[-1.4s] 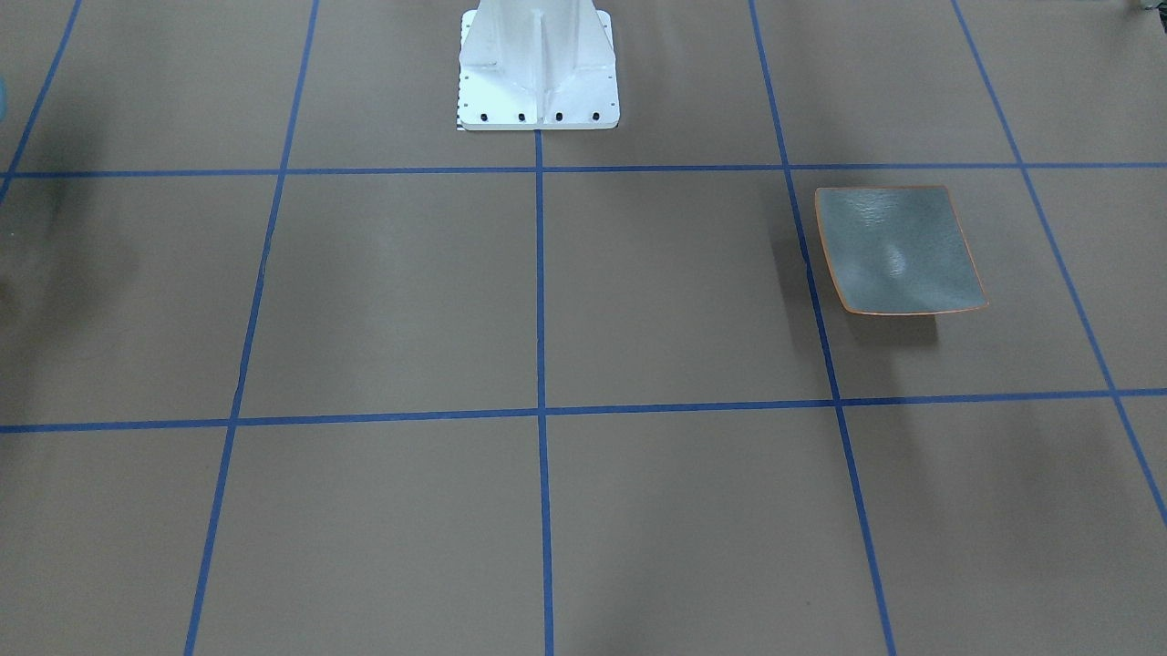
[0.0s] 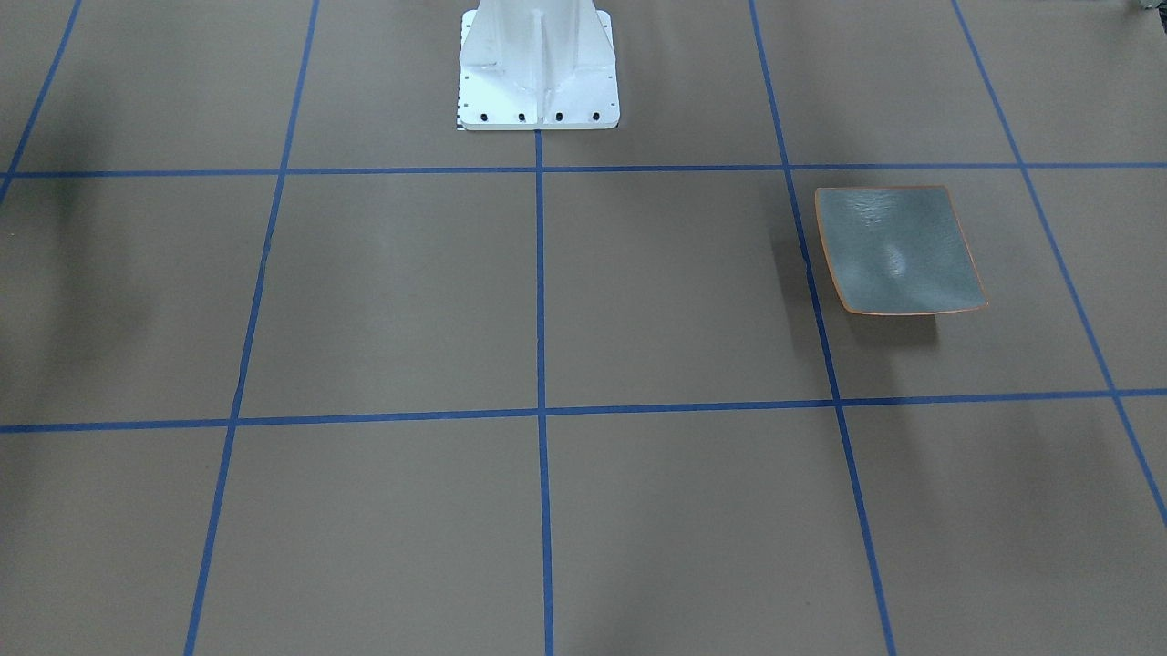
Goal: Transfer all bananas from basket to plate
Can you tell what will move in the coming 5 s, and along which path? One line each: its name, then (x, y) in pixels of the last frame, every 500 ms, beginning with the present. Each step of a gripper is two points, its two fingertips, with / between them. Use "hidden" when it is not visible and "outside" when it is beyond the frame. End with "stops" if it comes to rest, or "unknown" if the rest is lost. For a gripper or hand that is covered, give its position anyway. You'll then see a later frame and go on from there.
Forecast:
yellow banana: hidden hidden (16, 346) (148, 324) (311, 297) (436, 273) (486, 257) (537, 241) stops
robot's left gripper: outside outside outside outside (1144, 394)/(1077, 372) (950, 367)/(890, 336) (827, 337)/(767, 301) (743, 344)/(684, 303) (726, 356)/(668, 338) (705, 341)/(657, 346) (655, 300)/(610, 292)
robot's right gripper: outside outside (32, 290)/outside (244, 297)/(200, 310) (385, 254)/(348, 271) (458, 214)/(425, 234) (519, 194)/(489, 215) (549, 185)/(519, 206) stops

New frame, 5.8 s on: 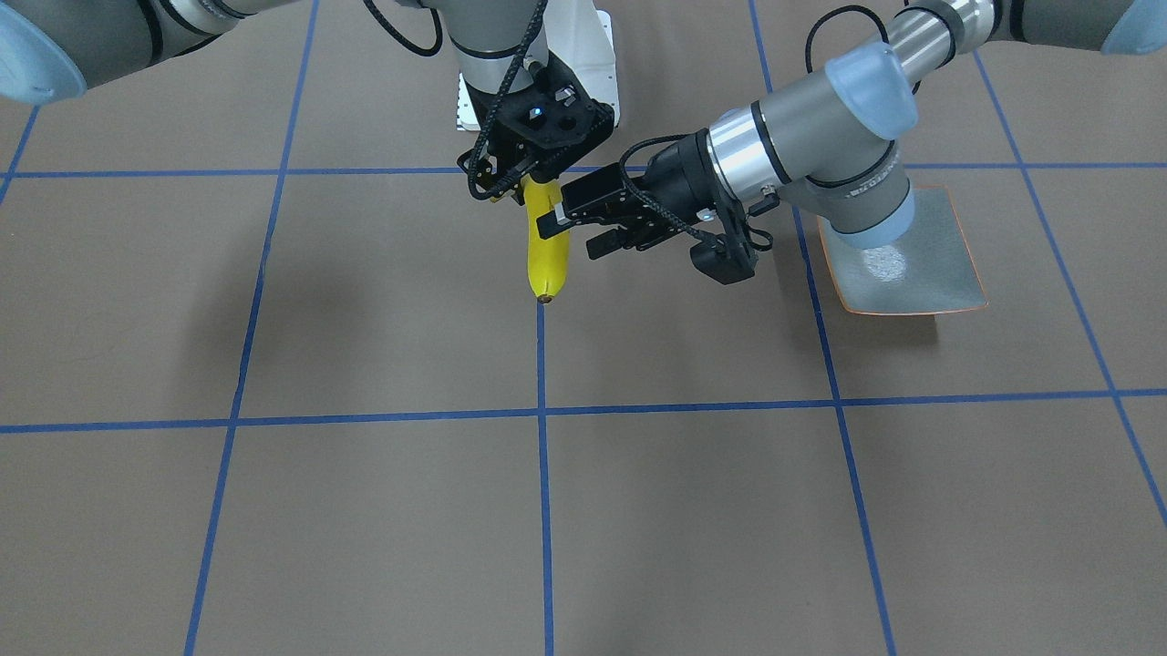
robot's left gripper: (589, 252)/(544, 231) (567, 248)/(521, 229) (564, 247)/(520, 232) (546, 253)/(505, 243) (547, 262)/(506, 255) (546, 260)/(509, 253) (547, 257)/(517, 251) (547, 249)/(518, 242) (540, 244)/(511, 237) stops

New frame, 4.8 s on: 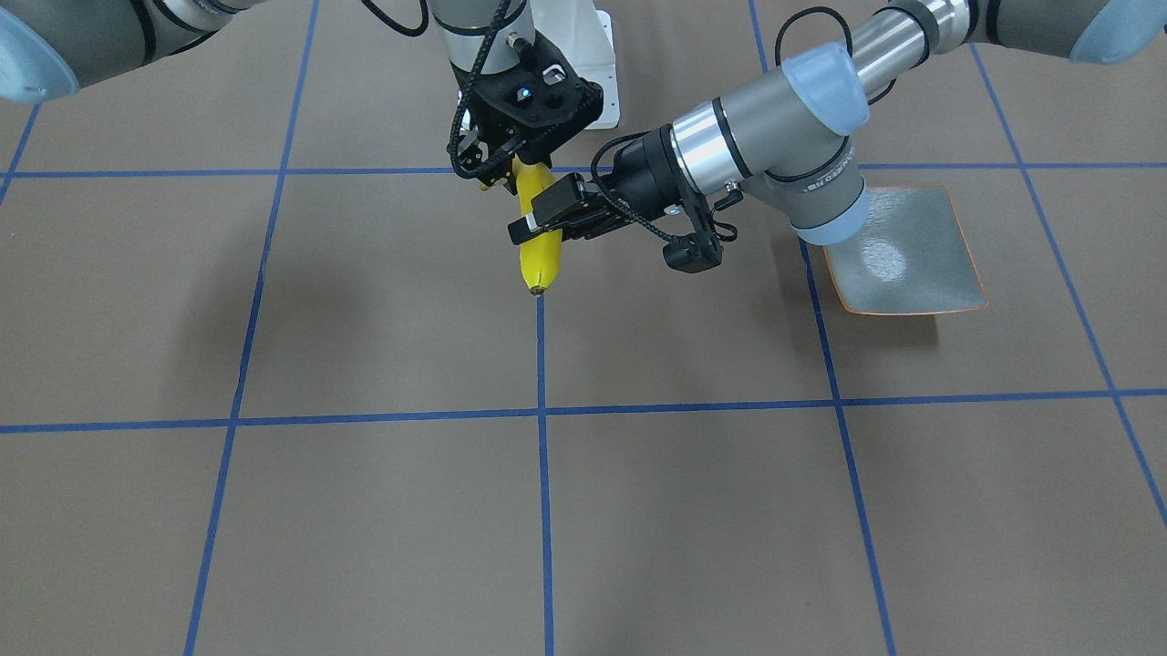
yellow banana: (536, 224) (547, 230) (558, 236) (636, 237) (773, 234) (877, 230) (916, 227) (957, 228) (1004, 254) (1051, 281) (1067, 282)
robot's left gripper: (534, 242)/(512, 236) (533, 241)/(514, 237) (541, 249)/(522, 247) (621, 279)/(604, 280) (770, 270)/(757, 272) (894, 251)/(886, 256) (941, 239)/(935, 248) (952, 255)/(948, 264) (997, 266)/(991, 265) (1065, 312)/(1050, 306) (1087, 303)/(1060, 304)
robot's right gripper: (546, 171)/(516, 193) (554, 151)/(494, 194) (540, 152)/(475, 196) (483, 179)/(407, 216) (417, 204)/(330, 234) (400, 213)/(311, 241) (398, 214)/(309, 241) stops

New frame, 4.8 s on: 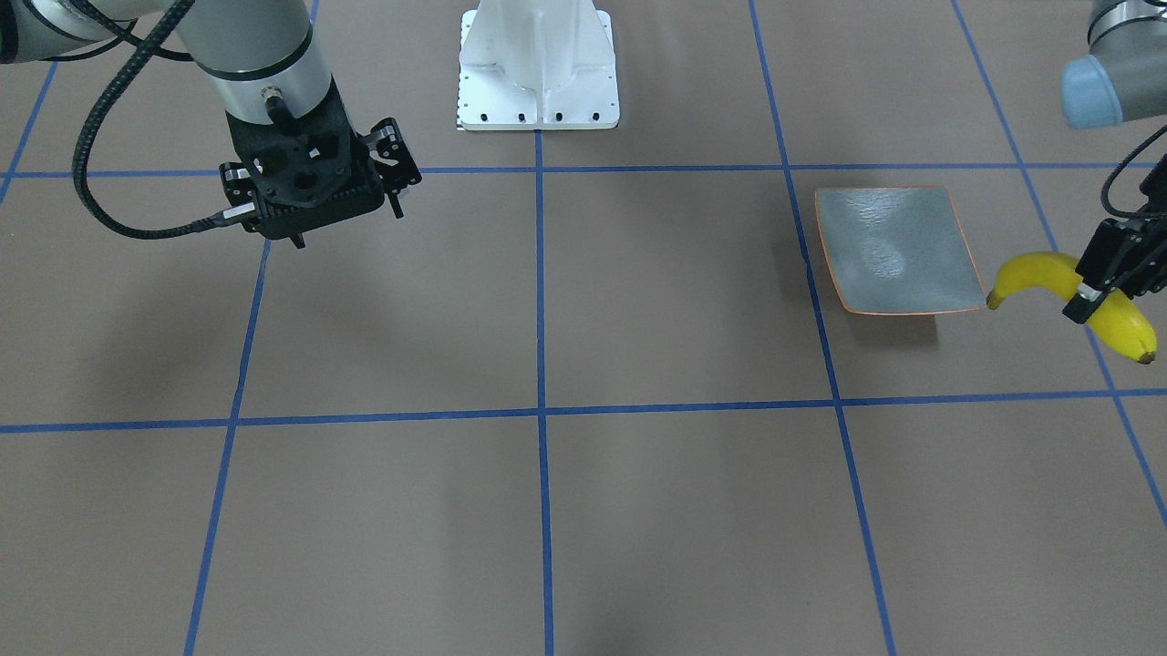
yellow banana: (1079, 297) (1047, 259) (1009, 234) (966, 233) (942, 232) (919, 232) (925, 244) (928, 262) (926, 286) (916, 276) (906, 266)
robot's left gripper: (1093, 321)/(1069, 319) (1057, 268)/(1028, 274) (1024, 237)/(993, 249) (976, 231)/(942, 245) (950, 234)/(919, 247) (937, 237)/(907, 250) (946, 252)/(916, 263) (951, 265)/(920, 277) (964, 266)/(918, 285) (974, 261)/(905, 289) (1025, 276)/(937, 302)
robot's right gripper: (395, 215)/(306, 242) (387, 220)/(299, 245) (383, 220)/(295, 245) (374, 219)/(286, 244) (330, 216)/(240, 239) (298, 221)/(206, 241) (294, 222)/(202, 242) (293, 224)/(202, 243) (291, 226)/(200, 247) (283, 229)/(193, 248) (177, 256)/(78, 275)

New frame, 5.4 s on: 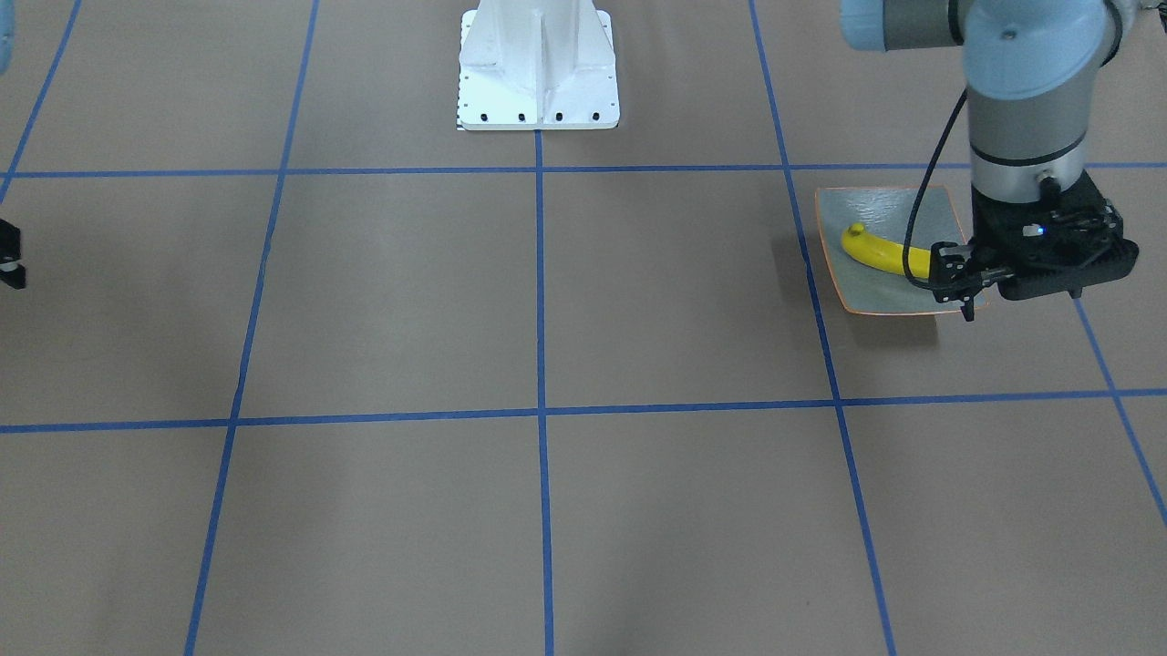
robot's right gripper: (14, 277)/outside outside outside outside outside outside outside outside outside outside outside

